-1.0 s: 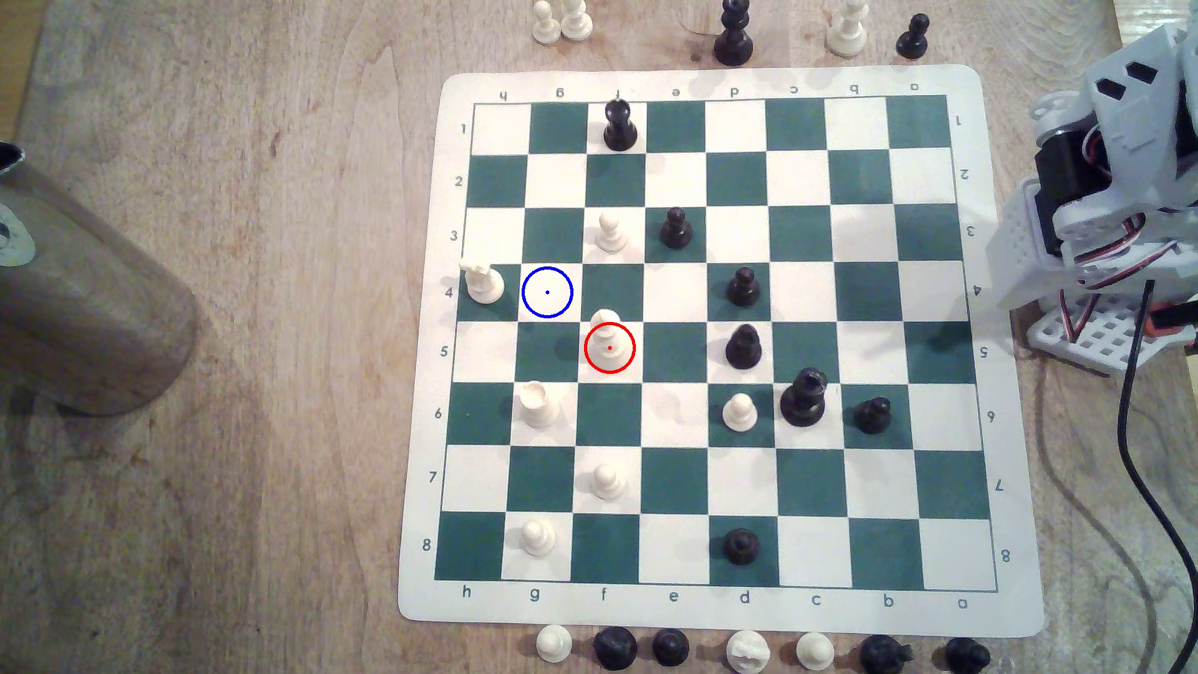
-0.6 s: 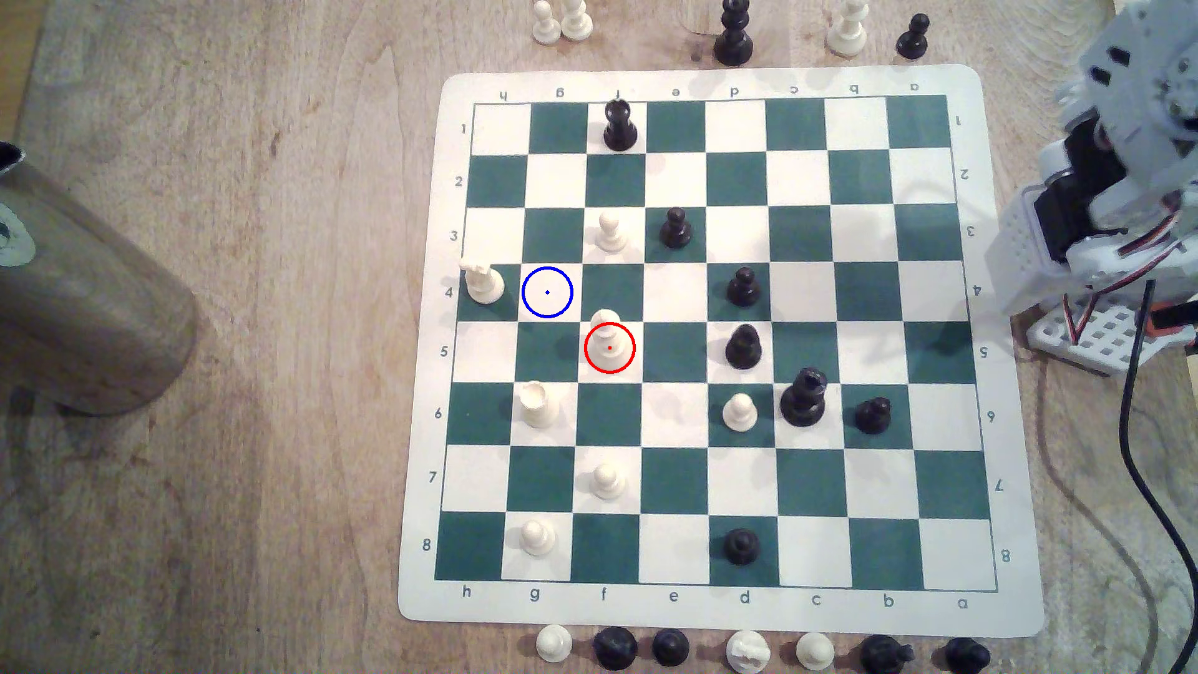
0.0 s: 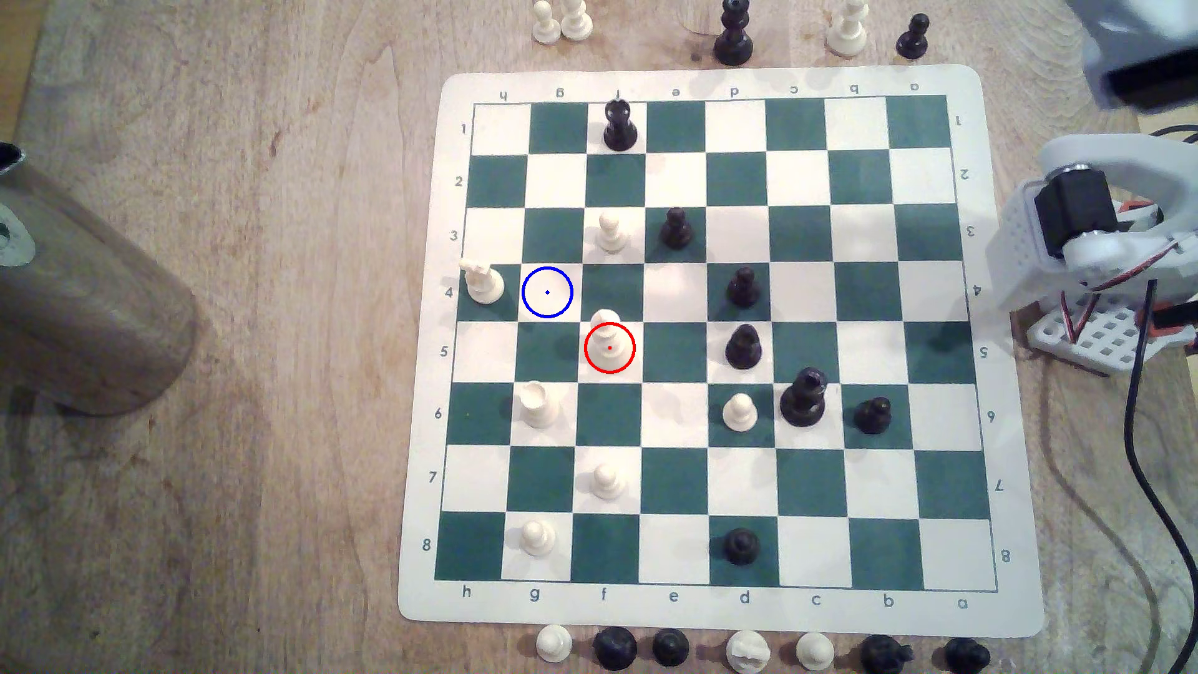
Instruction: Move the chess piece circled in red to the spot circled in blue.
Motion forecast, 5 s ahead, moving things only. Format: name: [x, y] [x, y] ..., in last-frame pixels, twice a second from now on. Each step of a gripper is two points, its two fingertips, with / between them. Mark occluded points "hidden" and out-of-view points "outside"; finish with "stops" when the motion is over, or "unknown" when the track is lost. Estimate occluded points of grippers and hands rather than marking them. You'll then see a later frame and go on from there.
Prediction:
gripper: outside [795, 186]/[788, 148] [749, 261]/[731, 201] [645, 278]/[642, 224] [621, 296]/[624, 248] [598, 327]/[600, 284] [601, 338]/[603, 299] [605, 353]/[607, 316] [585, 350]/[587, 315] [590, 353]/[591, 336] [619, 350]/[619, 335]

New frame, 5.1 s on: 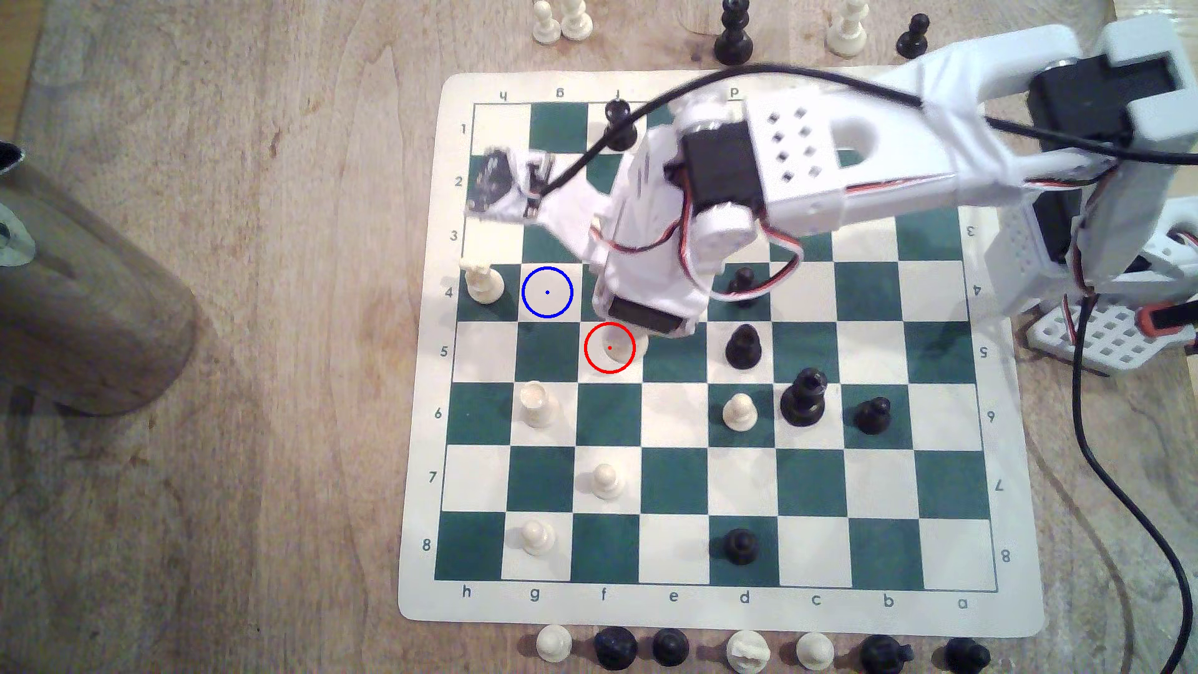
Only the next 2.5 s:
tall white chess piece: [622, 333] [586, 268] [550, 283] stops
gripper: [617, 342]/[617, 327] [571, 267]/[573, 252] [539, 279]/[541, 265] [537, 291]/[539, 277] [536, 284]/[538, 272] [537, 286]/[546, 241]

